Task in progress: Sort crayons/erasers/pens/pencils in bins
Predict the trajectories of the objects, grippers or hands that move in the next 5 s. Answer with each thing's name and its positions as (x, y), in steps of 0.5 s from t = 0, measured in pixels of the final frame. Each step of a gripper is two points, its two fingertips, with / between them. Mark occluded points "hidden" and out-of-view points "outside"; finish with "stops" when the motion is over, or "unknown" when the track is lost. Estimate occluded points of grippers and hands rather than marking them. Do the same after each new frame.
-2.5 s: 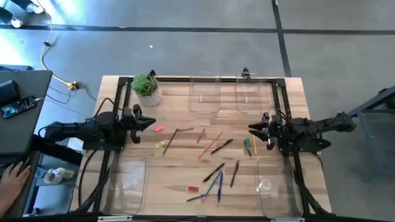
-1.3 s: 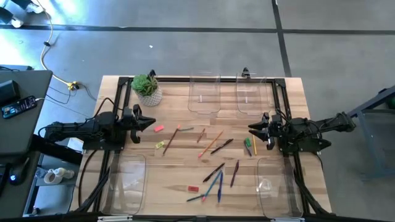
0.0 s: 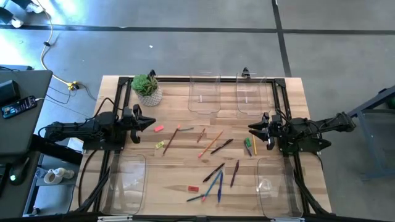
robot's right gripper: (249, 131)/(248, 126) (249, 131)/(248, 126) (249, 131)/(248, 126) (249, 130)/(248, 126) (250, 122)/(250, 119) (255, 113)/(255, 110) (260, 106)/(262, 103) (250, 117)/(252, 115) (242, 131)/(245, 131) (244, 131)/(248, 130) (254, 134)/(258, 133)

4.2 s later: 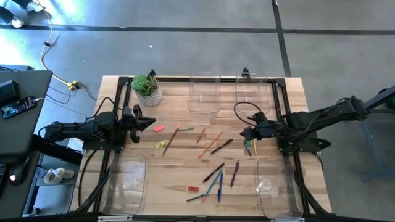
robot's right gripper: (240, 134)/(243, 133) (251, 129)/(255, 128) (253, 137)/(258, 136) (253, 141)/(257, 139) (252, 144)/(256, 143) (253, 149)/(258, 147) (253, 149)/(257, 147) (253, 150)/(258, 148) (255, 151)/(257, 151) stops

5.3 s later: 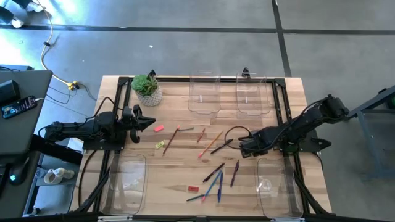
robot's left gripper: (156, 121)/(156, 121) (156, 121)/(156, 121) (156, 121)/(156, 121) (156, 121)/(156, 121) (156, 121)/(156, 121) (156, 121)/(156, 121) (156, 119)/(156, 119) (152, 111)/(152, 111) (154, 106)/(154, 106) (160, 111)/(161, 111) (158, 118)/(158, 118)
robot's right gripper: (256, 153)/(257, 153) (251, 152)/(252, 152) (240, 148)/(241, 147) (233, 130)/(234, 130) (237, 112)/(237, 111) (249, 100)/(249, 100) (255, 96)/(255, 96) (255, 102)/(256, 102) (254, 104)/(255, 104) (256, 103)/(256, 103) (256, 107)/(256, 107)

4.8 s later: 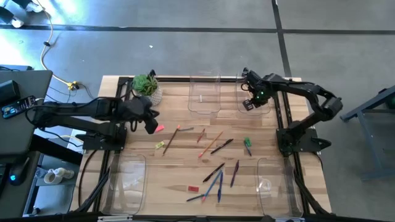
robot's left gripper: (159, 114)/(159, 114) (159, 120)/(159, 120) (160, 124)/(161, 126) (159, 124)/(162, 126) (159, 124)/(162, 127) (157, 125)/(160, 128) stops
robot's right gripper: (256, 106)/(257, 106) (256, 107)/(256, 107) (256, 108)/(257, 108) (256, 108)/(257, 108) (256, 108)/(258, 107) (254, 104)/(258, 101) (255, 98)/(258, 95) stops

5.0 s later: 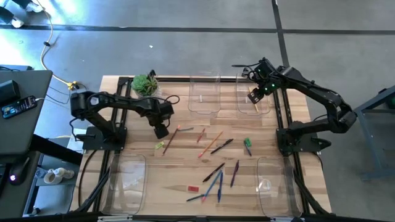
robot's left gripper: (157, 125)/(160, 131) (158, 127)/(159, 128) (160, 127)/(161, 128) (156, 131)/(157, 132) (144, 136)/(145, 137) (136, 150)/(137, 151) (130, 165)/(131, 166) (128, 175)/(130, 176) (129, 176)/(130, 177) (129, 176)/(133, 179) (128, 175)/(133, 179)

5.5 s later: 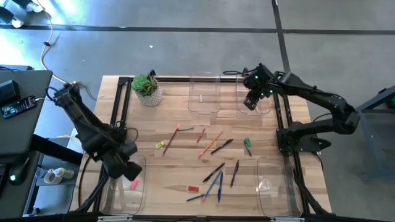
robot's left gripper: (131, 168)/(135, 172) (146, 147)/(149, 151) (152, 126)/(156, 130) (151, 113)/(155, 117) stops
robot's right gripper: (246, 98)/(249, 94) (239, 111)/(241, 107) (236, 124)/(236, 119) (230, 129)/(230, 123) (229, 140)/(226, 132) (223, 148)/(220, 142) (222, 150)/(220, 144) (222, 149)/(221, 146) (222, 148)/(221, 148) (223, 153)/(223, 152) (224, 151)/(224, 150)

